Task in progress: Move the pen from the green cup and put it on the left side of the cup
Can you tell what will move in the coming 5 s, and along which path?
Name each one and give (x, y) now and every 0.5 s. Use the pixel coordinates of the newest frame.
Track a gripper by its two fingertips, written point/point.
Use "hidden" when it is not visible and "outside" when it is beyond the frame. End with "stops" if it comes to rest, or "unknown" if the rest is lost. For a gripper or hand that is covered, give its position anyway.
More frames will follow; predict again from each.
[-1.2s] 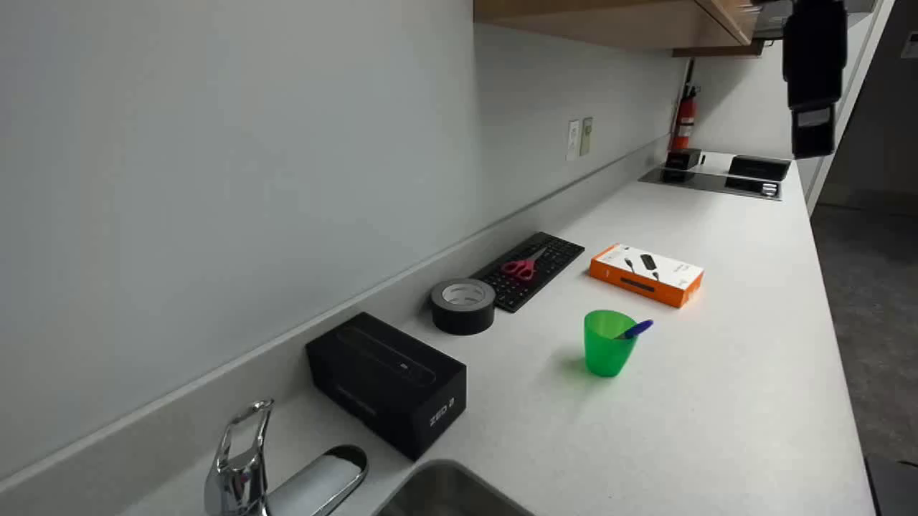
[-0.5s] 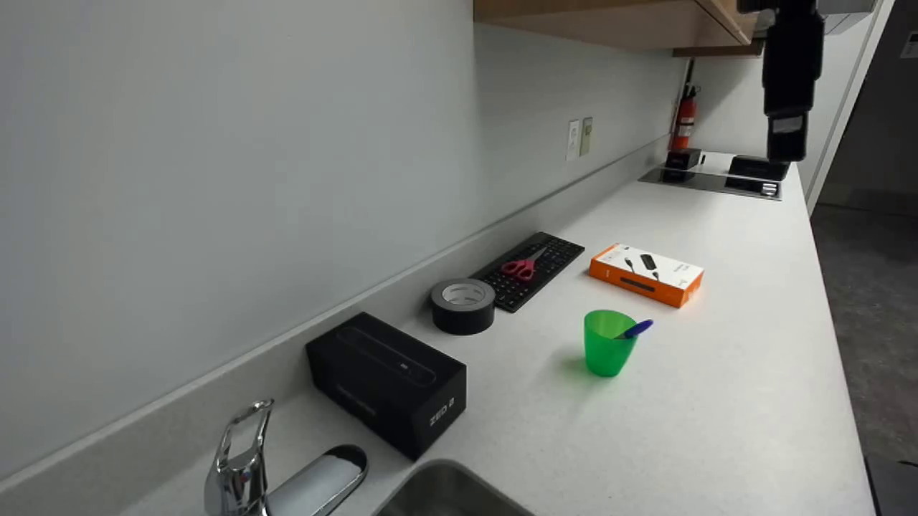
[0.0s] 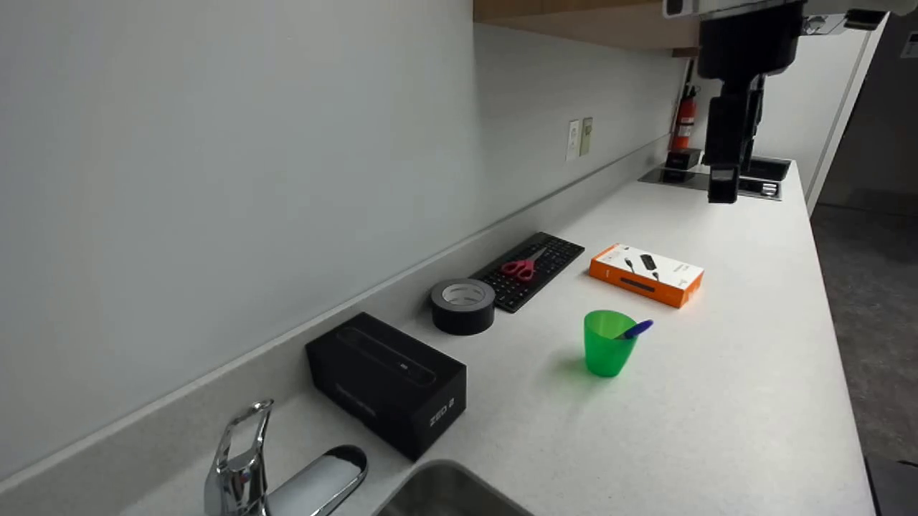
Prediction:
grey pen with blue cap: (622, 338) (622, 338) (622, 338) (622, 338) (622, 338) (622, 338) (622, 338) (619, 329) (614, 313) (607, 308) (592, 342)
gripper: (737, 169)/(723, 198) (735, 177)/(721, 207) (698, 230)/(679, 259) (679, 268)/(658, 297) (678, 271)/(656, 301) (669, 296)/(649, 328) (665, 318)/(648, 347) (652, 336)/(646, 344) (646, 323)/(642, 328) (653, 295)/(649, 300) (653, 325)/(652, 333)

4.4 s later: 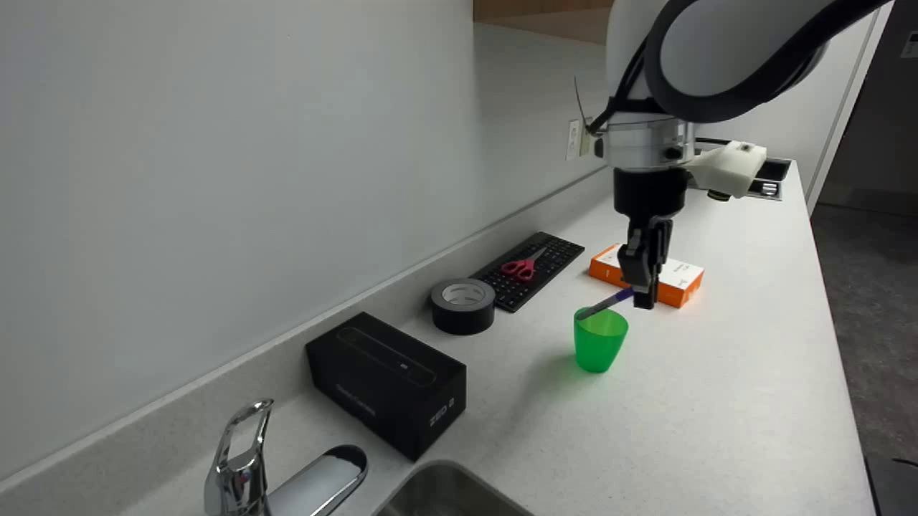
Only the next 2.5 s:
grey pen with blue cap: (610, 301) (595, 336) (581, 367) (571, 379) (562, 392) (556, 398)
gripper: (649, 300)/(645, 305) (662, 314)/(661, 321) (618, 368)/(616, 376) (610, 382)/(606, 400) (611, 365)/(602, 407) (611, 360)/(601, 404)

